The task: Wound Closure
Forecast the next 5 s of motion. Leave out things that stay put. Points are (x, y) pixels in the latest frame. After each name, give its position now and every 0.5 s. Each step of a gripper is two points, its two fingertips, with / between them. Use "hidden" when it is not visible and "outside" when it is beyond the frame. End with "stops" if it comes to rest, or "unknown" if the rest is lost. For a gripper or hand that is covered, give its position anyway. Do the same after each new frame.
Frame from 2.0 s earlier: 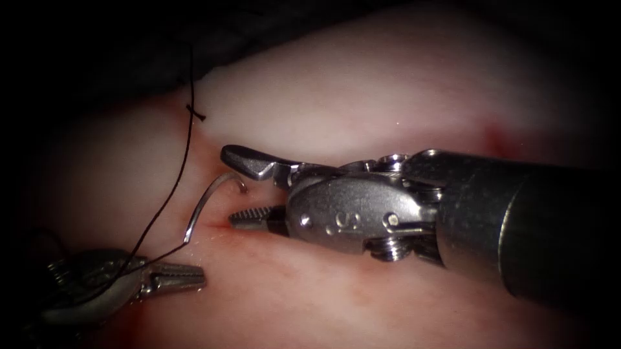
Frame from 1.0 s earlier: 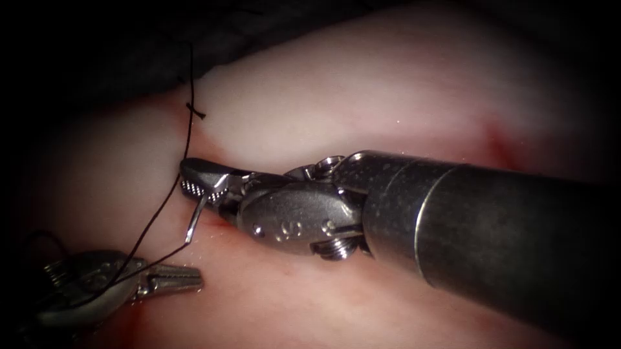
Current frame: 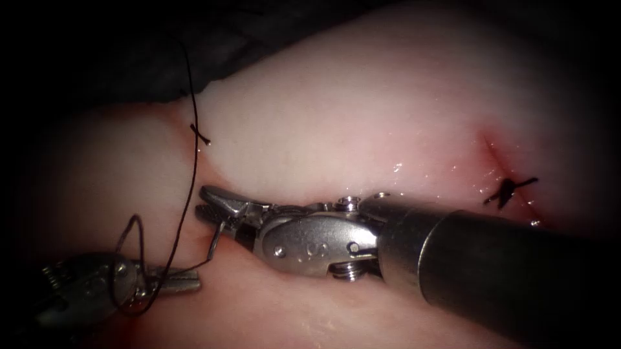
curved metal suture needle: (222, 226) (203, 231) (242, 238) (241, 238) (250, 239) (251, 226) (250, 208) (252, 189) (259, 172) (263, 168) (260, 174)
black suture thread: (160, 223) (160, 238) (163, 233) (167, 228) (173, 220) (173, 199) (171, 174) (178, 142) (193, 111) (202, 97) (207, 90)
left gripper: (198, 274)/(200, 286) (198, 275)/(200, 287) (201, 273)/(204, 285) (199, 272)/(201, 285) (202, 274)/(205, 286) (216, 266)/(219, 278) (232, 256)/(235, 268) (250, 252)/(252, 264) (259, 261)/(261, 272) (253, 271)/(255, 282) (250, 276)/(252, 288)
right gripper: (201, 191)/(197, 210) (182, 198)/(178, 218) (220, 201)/(214, 222) (219, 205)/(214, 223) (231, 207)/(226, 225) (232, 194)/(227, 213) (230, 176)/(226, 196) (232, 159)/(227, 180) (234, 143)/(229, 162) (233, 131)/(227, 147) (231, 134)/(223, 149)

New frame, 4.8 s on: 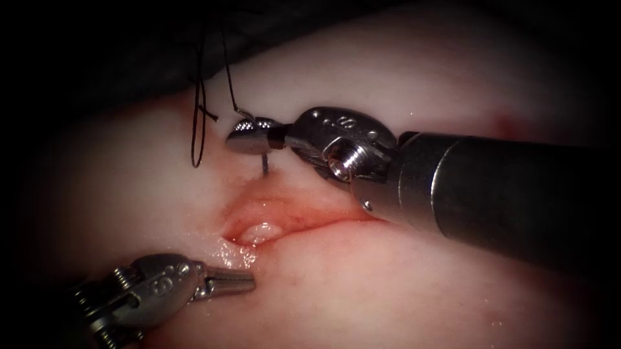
curved metal suture needle: (264, 168) (255, 182) (244, 201) (233, 216) (232, 208) (233, 206) (234, 202) (229, 210) (229, 238) (237, 238) (250, 221)
black suture thread: (208, 89) (207, 92) (204, 96) (192, 113) (184, 114) (182, 113) (186, 110) (188, 105) (201, 105) (215, 103) (228, 98)
left gripper: (252, 275)/(254, 287) (246, 277)/(248, 290) (238, 279)/(240, 291) (222, 278)/(223, 289) (209, 276)/(211, 287) (205, 275)/(207, 287) (202, 276)/(204, 288) (200, 277)/(201, 289) (199, 278)/(201, 290) (203, 274)/(207, 303) (226, 268)/(232, 321)
right gripper: (234, 127)/(226, 142) (227, 144)/(219, 158) (218, 165)/(210, 176) (209, 175)/(197, 194) (232, 140)/(221, 184) (219, 127)/(204, 181) (208, 133)/(200, 156) (205, 143)/(197, 158) (211, 170)/(201, 184) (268, 138)/(261, 159) (346, 85)/(342, 116)

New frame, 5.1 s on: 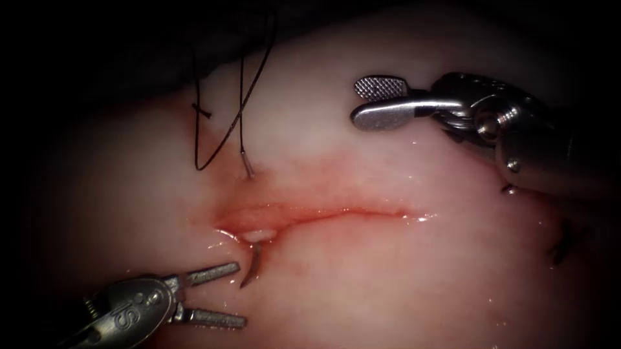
curved metal suture needle: (253, 219) (256, 214) (259, 218) (256, 253) (246, 290) (228, 179) (174, 129) (207, 143) (239, 158) (265, 170) (268, 174)
black suture thread: (231, 97) (232, 90) (242, 93) (238, 120) (227, 174) (204, 168) (206, 144) (206, 145) stops
left gripper: (239, 267)/(244, 323) (268, 237)/(274, 298) (278, 240)/(281, 271) (277, 262)/(275, 280) (257, 291)/(250, 310) (212, 226)/(209, 261) (157, 176)/(158, 211) (206, 198)/(208, 228) (255, 219)/(257, 245) (294, 238)/(297, 260) (296, 246)/(298, 269)
right gripper: (353, 86)/(350, 117) (339, 102)/(333, 131) (333, 114)/(326, 138) (327, 127)/(322, 146) (320, 144)/(315, 161) (314, 178)/(309, 194) (300, 230)/(296, 241) (298, 205)/(288, 223) (297, 181)/(280, 205) (290, 159)/(266, 189) (262, 151)/(228, 181)

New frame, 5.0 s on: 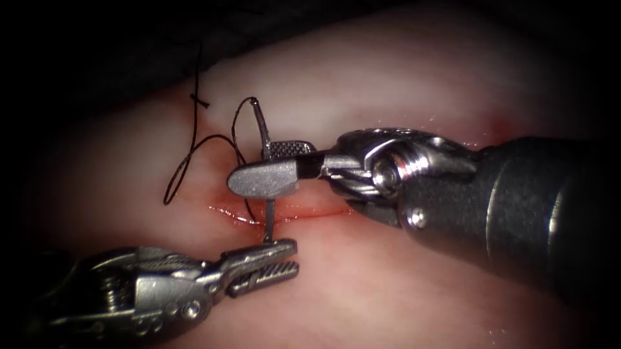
curved metal suture needle: (268, 174) (271, 170) (274, 166) (277, 162) (277, 182) (282, 191) (289, 194) (294, 192) (292, 188) (285, 187) (274, 199)
left gripper: (296, 246)/(298, 269) (255, 245)/(256, 264) (213, 244)/(214, 260) (172, 243)/(173, 256) (222, 237)/(222, 248) (244, 232)/(243, 241) (249, 227)/(246, 234) (245, 229)/(246, 252) (263, 221)/(272, 276) (287, 208)/(297, 252) (288, 218)/(294, 236)
right gripper: (262, 151)/(228, 181) (256, 139)/(228, 163) (249, 126)/(229, 144) (243, 113)/(229, 125) (235, 120)/(224, 137) (236, 124)/(227, 143) (244, 127)/(234, 145) (250, 127)/(241, 144) (250, 119)/(241, 137) (245, 112)/(235, 131) (251, 113)/(235, 156)

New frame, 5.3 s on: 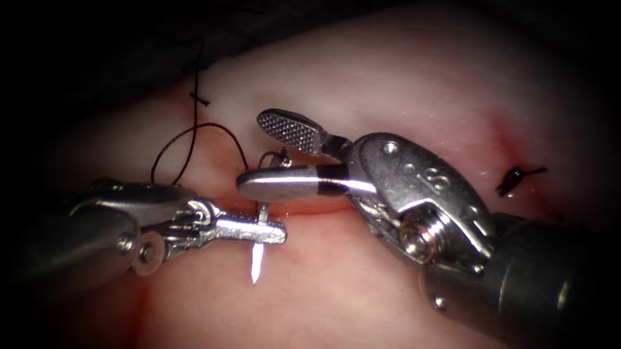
curved metal suture needle: (266, 211) (283, 229) (292, 223) (295, 220) (303, 212) (307, 205) (304, 200) (301, 195) (274, 193) (248, 187) (225, 174)
black suture thread: (201, 143) (209, 147) (213, 145) (213, 145) (212, 145) (211, 145) (210, 145) (209, 144) (198, 146) (188, 147) (177, 148)
left gripper: (284, 229)/(285, 236) (300, 244)/(301, 251) (312, 246)/(312, 252) (315, 243)/(315, 249) (273, 234)/(260, 304) (250, 228)/(231, 318) (255, 224)/(244, 272) (260, 221)/(256, 227) (245, 223)/(240, 229) (234, 223)/(228, 230) (231, 222)/(220, 232)
right gripper: (258, 117)/(238, 183) (303, 157)/(293, 222) (303, 161)/(289, 201) (281, 161)/(266, 199) (281, 163)/(271, 187) (280, 162)/(272, 178) (277, 156)/(270, 172) (274, 150)/(267, 167) (249, 149)/(241, 167) (226, 144)/(218, 163) (208, 133)/(199, 151)

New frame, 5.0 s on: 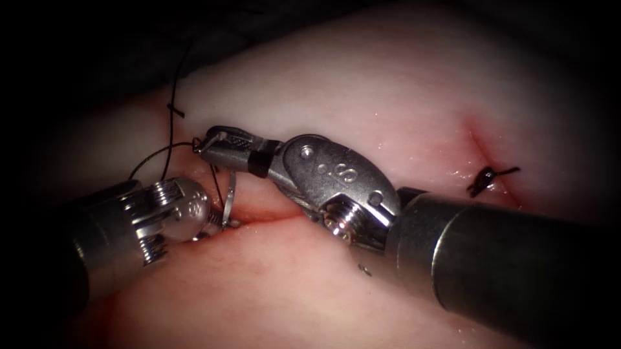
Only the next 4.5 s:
curved metal suture needle: (225, 174) (213, 186) (214, 195) (215, 203) (220, 202) (231, 187) (239, 184) (251, 179) (254, 172) (255, 170)
black suture thread: (177, 148) (173, 150) (175, 152) (176, 154) (178, 152) (180, 145) (182, 145) (190, 145) stops
left gripper: (231, 222)/(220, 232) (229, 222)/(218, 232) (201, 216)/(194, 242) (173, 210)/(171, 253) (177, 230)/(178, 282) (228, 289)/(233, 340) (221, 279)/(226, 326) (232, 281)/(235, 325) stops
right gripper: (208, 133)/(199, 151) (203, 152)/(195, 172) (204, 164)/(197, 183) (205, 175)/(198, 195) (210, 174)/(202, 192) (219, 152)/(210, 169) (226, 153)/(216, 169) (234, 150)/(225, 162) (235, 148)/(228, 159) (232, 155)/(227, 162)

